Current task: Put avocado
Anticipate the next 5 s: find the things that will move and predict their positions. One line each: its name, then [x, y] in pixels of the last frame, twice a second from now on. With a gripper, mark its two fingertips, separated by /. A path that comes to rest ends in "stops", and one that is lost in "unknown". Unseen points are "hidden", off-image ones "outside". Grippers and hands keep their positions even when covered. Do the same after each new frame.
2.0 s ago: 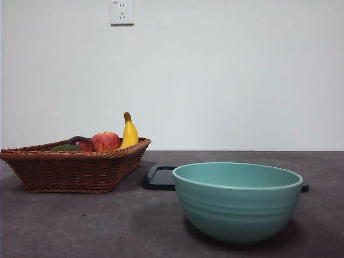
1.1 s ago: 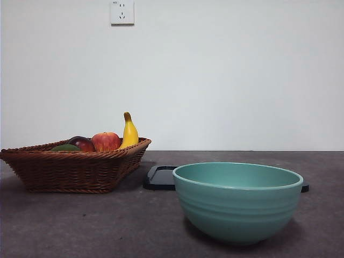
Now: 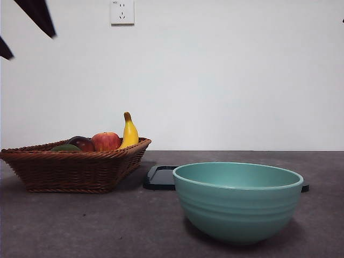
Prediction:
green avocado: [66, 157] [66, 157] [65, 157] [80, 137] [151, 84] [204, 153] [231, 189] [237, 195] stops
left gripper: [11, 58]/[54, 37] [47, 132]/[89, 131] [48, 158]/[88, 158] [67, 139]/[98, 138] [136, 87]/[173, 87] [187, 157]/[230, 164] [213, 189]/[258, 200] [222, 176]/[267, 182] [156, 67]/[187, 53] [70, 55]/[95, 22] [46, 54]/[66, 6]

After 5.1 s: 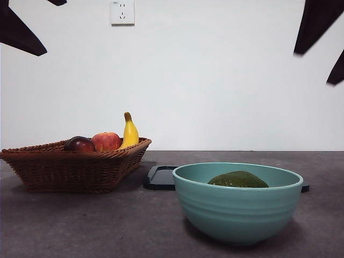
green avocado: [237, 195] [237, 195] [237, 195] hidden hidden [210, 153] [210, 160] stops
teal bowl: [238, 202] [238, 202] [238, 202] [225, 168] [206, 123] [210, 155] [210, 162] stops
left gripper: [44, 54]/[63, 4] [47, 52]/[66, 2] [48, 51]/[68, 2] [49, 51]/[68, 2] [49, 51]/[68, 2] [49, 51]/[68, 2] [49, 51]/[68, 2] [50, 51]/[68, 2] [50, 51]/[68, 2] [53, 42]/[65, 11] [58, 24]/[62, 17]
right gripper: [298, 54]/[330, 84] [259, 144]/[287, 153] [252, 175]/[266, 175] [245, 149]/[251, 148] [233, 112]/[237, 112] [232, 146]/[237, 146] [233, 132]/[245, 136] [263, 45]/[278, 50] [312, 10]/[322, 20] [338, 27]/[343, 38] [337, 29]/[341, 34]

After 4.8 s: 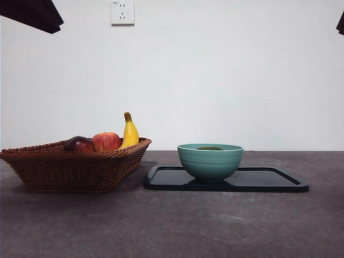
left gripper: [57, 32]/[61, 23] [60, 15]/[63, 10] outside outside outside outside outside outside outside outside outside

